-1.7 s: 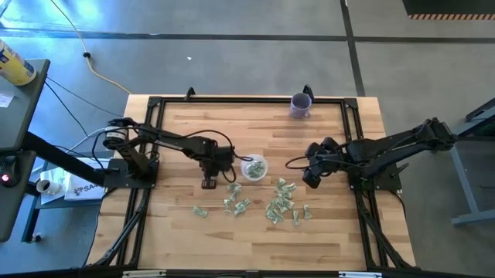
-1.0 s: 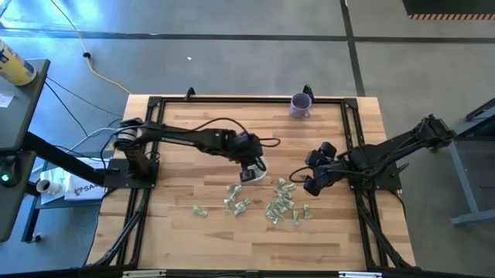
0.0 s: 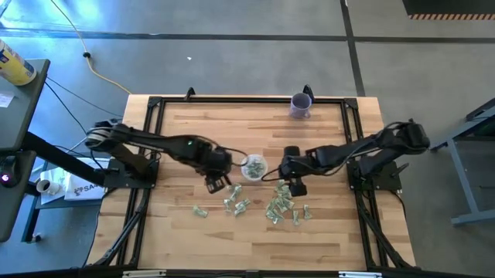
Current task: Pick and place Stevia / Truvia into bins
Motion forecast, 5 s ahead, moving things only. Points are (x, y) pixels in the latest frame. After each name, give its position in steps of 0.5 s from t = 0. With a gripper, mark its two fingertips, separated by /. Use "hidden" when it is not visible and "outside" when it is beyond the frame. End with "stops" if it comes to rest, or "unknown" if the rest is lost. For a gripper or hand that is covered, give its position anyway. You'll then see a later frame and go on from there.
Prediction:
green sweetener packet: (280, 185) (279, 181) (279, 177) (278, 173) (267, 168) (255, 164) stops
robot's left gripper: (213, 166)/(218, 176) (203, 166)/(209, 172) (204, 162)/(211, 169) (205, 162)/(212, 167) (210, 149)/(215, 156) (211, 161)/(216, 167) (201, 202)/(201, 212) (199, 209)/(199, 219) (202, 199)/(202, 209) (203, 204)/(197, 220) (200, 206)/(196, 217)
robot's right gripper: (284, 183)/(282, 167) (283, 186)/(279, 174) (280, 186)/(278, 176) (281, 174)/(281, 174) (260, 160)/(260, 159) (258, 170)/(258, 163) (280, 170)/(278, 157) (301, 179)/(301, 166) (300, 178)/(300, 161) (300, 173)/(303, 155) (300, 171)/(303, 154)

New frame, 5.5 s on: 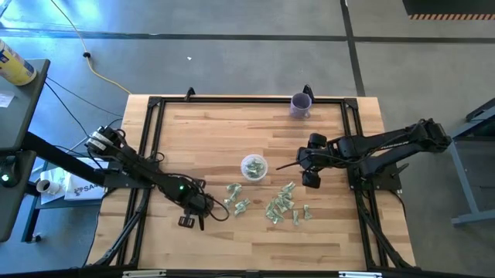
robot's left gripper: (201, 205)/(199, 211) (212, 188)/(212, 190) (247, 159)/(247, 160) (249, 165)/(250, 169) (250, 163)/(252, 172) (250, 162)/(251, 165) (254, 167)/(255, 169) (256, 151)/(257, 155) (239, 153)/(239, 158) (214, 181)/(219, 191) (219, 203)/(229, 207)
robot's right gripper: (300, 171)/(303, 154) (308, 174)/(312, 158) (312, 177)/(316, 161) (312, 177)/(317, 161) (312, 172)/(317, 156) (313, 171)/(318, 155) (313, 170)/(319, 155) (315, 169)/(320, 154) (315, 170)/(320, 155) (318, 182)/(320, 166) (315, 190)/(319, 176)

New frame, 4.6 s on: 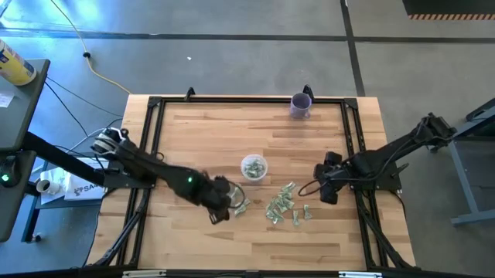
robot's left gripper: (217, 194)/(222, 203) (222, 204)/(233, 207) (222, 206)/(233, 208) (223, 205)/(226, 205) (222, 193)/(223, 194) (251, 164)/(252, 165) (254, 162)/(255, 163) (250, 160)/(256, 166) (227, 175)/(228, 186) (231, 176)/(233, 187) (233, 181)/(232, 193)

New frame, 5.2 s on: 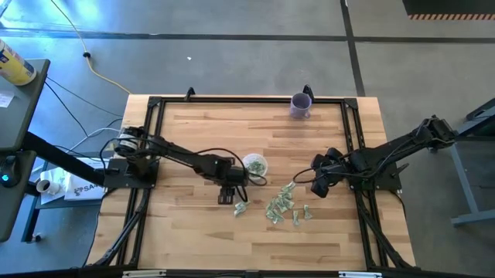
white plastic bowl: (254, 168) (254, 168) (254, 168) (254, 168) (254, 168) (254, 168) (254, 168) (251, 176) (253, 186) (255, 189) (255, 189)
green sweetener packet: (254, 167) (254, 167) (254, 167) hidden hidden hidden (254, 167) (252, 176) (253, 185) hidden hidden
green sweetener packet: (255, 164) (255, 164) (255, 164) hidden hidden hidden (257, 164) (255, 174) (257, 183) hidden hidden
green sweetener packet: (254, 171) (254, 171) (254, 171) hidden hidden hidden (254, 171) (252, 179) (253, 189) hidden hidden
green sweetener packet: (256, 168) (256, 168) (256, 168) hidden hidden hidden (257, 168) (255, 177) (256, 187) hidden hidden
green sweetener packet: hidden hidden hidden hidden hidden hidden (253, 169) (251, 178) (252, 188) hidden hidden
green sweetener packet: hidden hidden (228, 182) (229, 176) (230, 168) (231, 164) hidden hidden hidden hidden hidden
robot's left gripper: (234, 179)/(233, 191) (232, 181)/(231, 190) (223, 178)/(224, 179) (240, 169)/(240, 170) (255, 160)/(257, 164) (232, 149)/(237, 157) (223, 156)/(231, 164) (230, 159)/(236, 166) (232, 160)/(233, 161) (244, 157)/(245, 158) (257, 184)/(258, 187)

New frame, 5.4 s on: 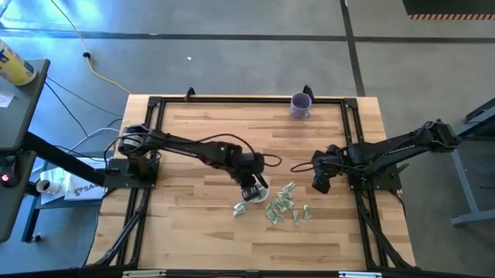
white plastic bowl: (255, 189) (256, 189) (257, 185) (258, 174) stops
green sweetener packet: hidden hidden (258, 184) (258, 173) stops
green sweetener packet: hidden (261, 187) (261, 183) (261, 171) stops
green sweetener packet: hidden hidden (261, 186) (261, 175) stops
green sweetener packet: hidden hidden (259, 183) (258, 171) stops
robot's left gripper: (253, 184)/(254, 188) (253, 216)/(252, 217) (262, 206)/(262, 209) (257, 193)/(257, 196) (234, 203)/(235, 207) (239, 194)/(245, 204) (237, 207)/(241, 216) (236, 202)/(241, 211) (241, 200)/(247, 209) (240, 200)/(241, 202) (255, 174)/(256, 176)

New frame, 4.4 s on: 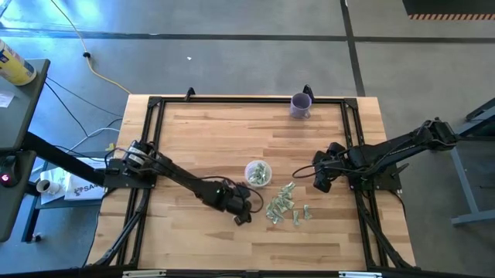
green sweetener packet: hidden (239, 216) (239, 216) (239, 216) hidden hidden hidden hidden (257, 175) stops
robot's left gripper: (239, 199)/(242, 204) (246, 181)/(247, 182) (258, 165)/(261, 170) (237, 192)/(238, 202) (240, 211)/(240, 224) (238, 213)/(238, 222) (233, 203)/(233, 205) (256, 165)/(257, 167) (246, 164)/(249, 174) (230, 173)/(234, 181) (229, 178)/(234, 185)
robot's right gripper: (315, 174)/(321, 161) (313, 175)/(319, 161) (309, 175)/(315, 161) (309, 173)/(315, 160) (310, 175)/(315, 161) (312, 175)/(317, 161) (311, 174)/(316, 160) (308, 172)/(314, 158) (297, 179)/(300, 165) (293, 190)/(290, 175) (291, 190)/(289, 182)

